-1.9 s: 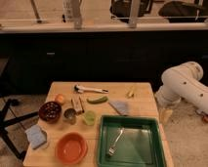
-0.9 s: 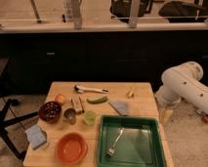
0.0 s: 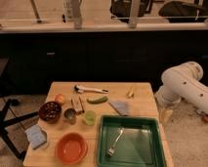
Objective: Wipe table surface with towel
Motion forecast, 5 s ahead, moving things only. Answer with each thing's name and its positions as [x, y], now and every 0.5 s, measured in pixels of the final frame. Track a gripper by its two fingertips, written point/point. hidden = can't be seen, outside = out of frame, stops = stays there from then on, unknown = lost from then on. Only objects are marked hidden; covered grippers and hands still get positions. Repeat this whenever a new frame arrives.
robot's right gripper: [161, 122]/[155, 98] [157, 120]/[153, 96] [140, 113]/[137, 89] [130, 109]/[129, 88] [127, 108]/[126, 87] [127, 108]/[126, 87] [126, 112]/[126, 91] [124, 110]/[124, 90] [123, 112]/[124, 93] [123, 113]/[123, 95] [121, 114]/[121, 97]

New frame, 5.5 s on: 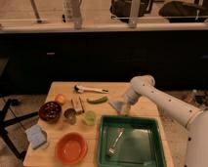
gray-blue towel: [120, 107] [119, 107] [119, 107] [118, 106] [119, 102] [118, 102] [120, 103] [121, 104] [120, 104] [113, 103] [119, 108]
robot's right gripper: [121, 115]/[121, 98] [121, 116]/[121, 100] [121, 114]/[121, 105] [121, 109]/[121, 108] [123, 105]/[123, 104] [124, 104]/[124, 102] [125, 106]/[125, 105] [125, 108]/[125, 107] [125, 102]/[125, 101] [117, 104]/[117, 103] [125, 110]/[125, 109]

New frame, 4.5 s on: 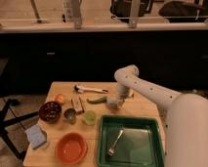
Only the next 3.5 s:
gray-blue towel: [113, 103] [119, 108] [125, 108] [121, 109] [119, 112] [126, 109] [124, 106] [116, 107]
robot's right gripper: [117, 104]/[117, 103] [125, 110]/[125, 109] [130, 108]/[130, 107] [125, 106]/[124, 105] [123, 113]/[122, 112] [131, 111]/[131, 110] [130, 107]/[130, 106] [121, 109]/[121, 108]

